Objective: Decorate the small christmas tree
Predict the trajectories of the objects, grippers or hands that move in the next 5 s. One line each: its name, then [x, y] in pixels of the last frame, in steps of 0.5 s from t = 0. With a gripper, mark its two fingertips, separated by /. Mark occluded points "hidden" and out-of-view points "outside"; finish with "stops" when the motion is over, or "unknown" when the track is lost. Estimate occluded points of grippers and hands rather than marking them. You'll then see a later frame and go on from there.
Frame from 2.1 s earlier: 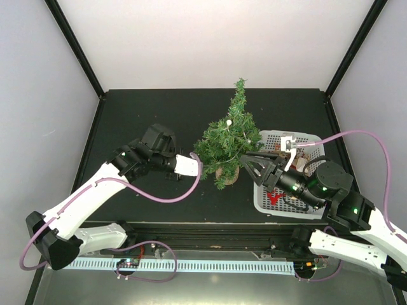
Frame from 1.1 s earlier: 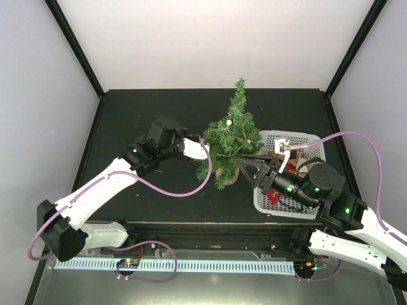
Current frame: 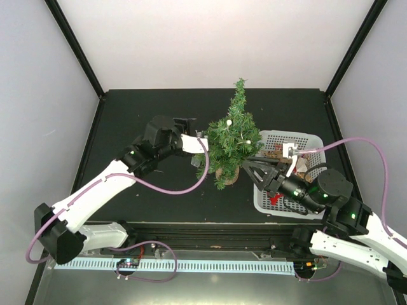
red star tree topper: [290, 167] hidden hidden [290, 167] [290, 167] [290, 167] hidden hidden hidden hidden [293, 119]
robot's left gripper: [194, 119]/[196, 140] [166, 111]/[177, 138] [163, 140]/[174, 165] [157, 146]/[169, 166] [155, 145]/[167, 166] [152, 144]/[166, 165] stops
robot's right gripper: [252, 151]/[257, 149] [262, 150]/[269, 149] [274, 139]/[288, 141] [298, 145]/[310, 150] [292, 159]/[298, 164] [299, 164]/[302, 169] [297, 163]/[301, 171] [297, 167]/[300, 174] [301, 166]/[302, 166] [308, 157]/[308, 157] [300, 128]/[300, 128]

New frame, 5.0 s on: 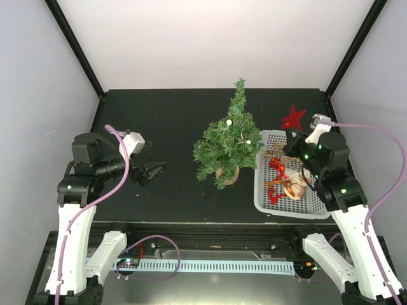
red star tree topper: [293, 119] [280, 79] [264, 57] [249, 63] [252, 64] [252, 64] [248, 65] [249, 71] [246, 75] [243, 77] [242, 70]
robot's right gripper: [300, 127]/[300, 127] [299, 80]/[299, 80] [271, 64]/[271, 64] [262, 70]/[262, 70] [264, 72]/[264, 72] [264, 72]/[264, 72] [260, 72]/[260, 72] [262, 78]/[262, 78] [259, 82]/[259, 82] [256, 84]/[256, 84] [256, 92]/[260, 90]

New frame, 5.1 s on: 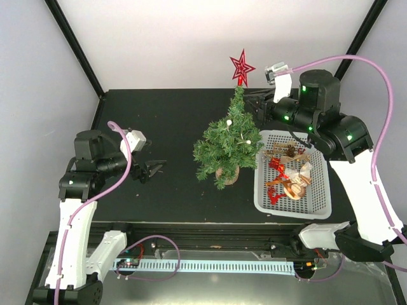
red gift box ornament: [275, 163] [275, 163] [275, 163] [275, 163] [275, 163] hidden hidden [275, 147] [267, 150] [261, 145] [259, 143]
robot's right gripper: [256, 91]/[262, 89] [269, 125]/[277, 124] [284, 145]/[293, 147] [279, 152]/[292, 157] [280, 157]/[291, 161] [281, 160]/[288, 164] [291, 149]/[298, 153] [283, 145]/[289, 148] [275, 147]/[280, 149] [269, 143]/[274, 145] [264, 139]/[269, 141]

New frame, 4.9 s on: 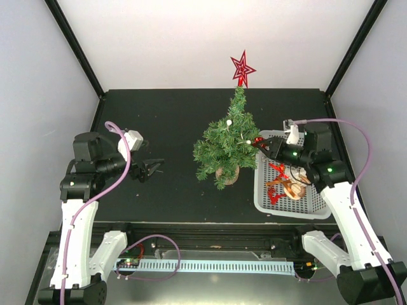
red gift box ornament: [259, 142] [257, 146] [256, 149] [255, 149] [254, 146] [254, 146] [254, 148] [251, 149] stops
robot's right gripper: [265, 139]/[270, 141] [258, 142]/[263, 144] [257, 145]/[263, 147] [253, 142]/[262, 145] [254, 139]/[264, 143] [255, 140]/[266, 143] [257, 140]/[266, 142] [257, 142]/[263, 144] [256, 143]/[262, 145] [260, 141]/[269, 143] [265, 141]/[274, 144]

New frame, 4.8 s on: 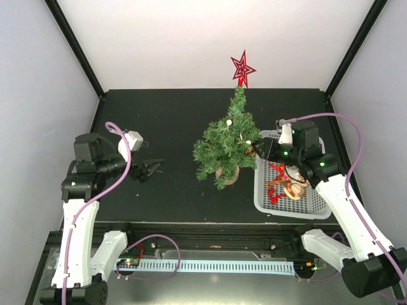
burlap bow: hidden hidden hidden [294, 158] [294, 158] [295, 158] [296, 157] [289, 158] [275, 155] [255, 142] [214, 150]
robot's left gripper: [147, 144]/[163, 161] [147, 144]/[163, 161] [148, 137]/[164, 153] [145, 137]/[162, 153] [145, 138]/[162, 153] [145, 138]/[162, 153] [145, 139]/[162, 155] [148, 142]/[164, 159] stops
robot's right gripper: [262, 140]/[271, 143] [279, 143]/[289, 147] [300, 161]/[308, 167] [303, 158]/[308, 164] [308, 154]/[311, 160] [312, 155]/[312, 155] [319, 149]/[319, 149] [301, 147]/[301, 147] [292, 147]/[292, 147] [262, 124]/[262, 124] [222, 138]/[222, 138]

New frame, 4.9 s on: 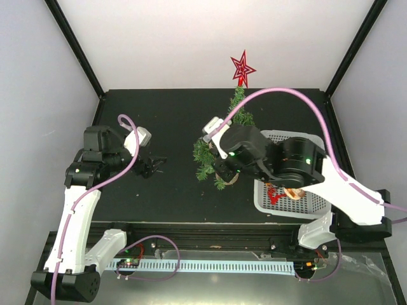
burlap bow: [214, 150] hidden hidden hidden hidden hidden hidden [226, 152] stops
robot's right gripper: [222, 138]/[222, 138] [223, 139]/[223, 139] [219, 138]/[219, 138] [225, 134]/[225, 134] [221, 136]/[227, 132] [220, 138]/[229, 132] [218, 137]/[228, 131] [237, 134]/[246, 130] [276, 134]/[278, 134] [295, 153]/[301, 155] [293, 170]/[296, 173]

